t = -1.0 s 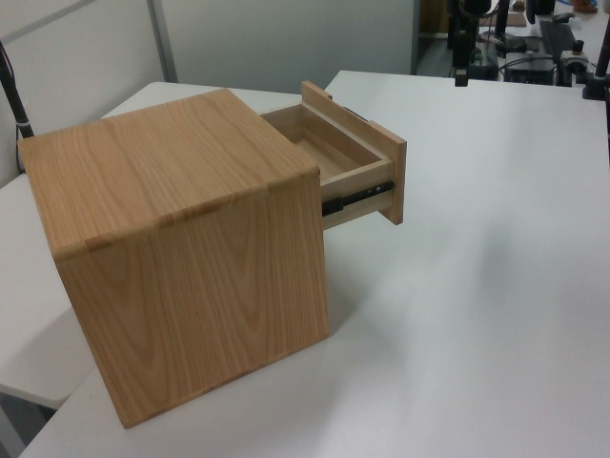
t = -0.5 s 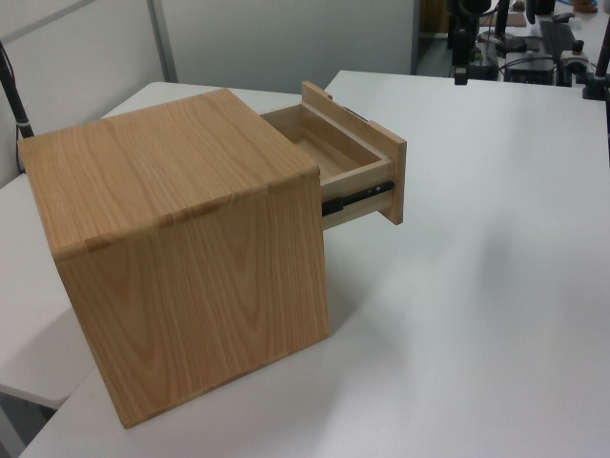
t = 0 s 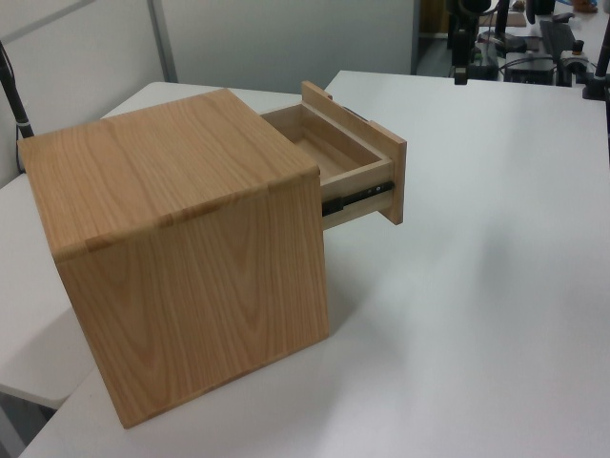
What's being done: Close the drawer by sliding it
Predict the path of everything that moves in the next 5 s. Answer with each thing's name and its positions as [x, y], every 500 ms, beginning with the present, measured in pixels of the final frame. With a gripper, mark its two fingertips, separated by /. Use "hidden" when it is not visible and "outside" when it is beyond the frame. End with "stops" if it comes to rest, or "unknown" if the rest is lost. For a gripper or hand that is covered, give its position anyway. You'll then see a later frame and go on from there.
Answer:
wooden drawer: [322, 157] [322, 157] [322, 157] [322, 157] [303, 163] [259, 177] [235, 185] stops
gripper: [469, 63]/[462, 84] [466, 75]/[463, 83] [435, 101]/[434, 102] [398, 133]/[398, 133] [361, 144]/[361, 145] [314, 151]/[314, 152] [295, 166]/[295, 167] [294, 165]/[294, 165] [361, 136]/[361, 136] [441, 88]/[441, 89] [463, 68]/[459, 77]

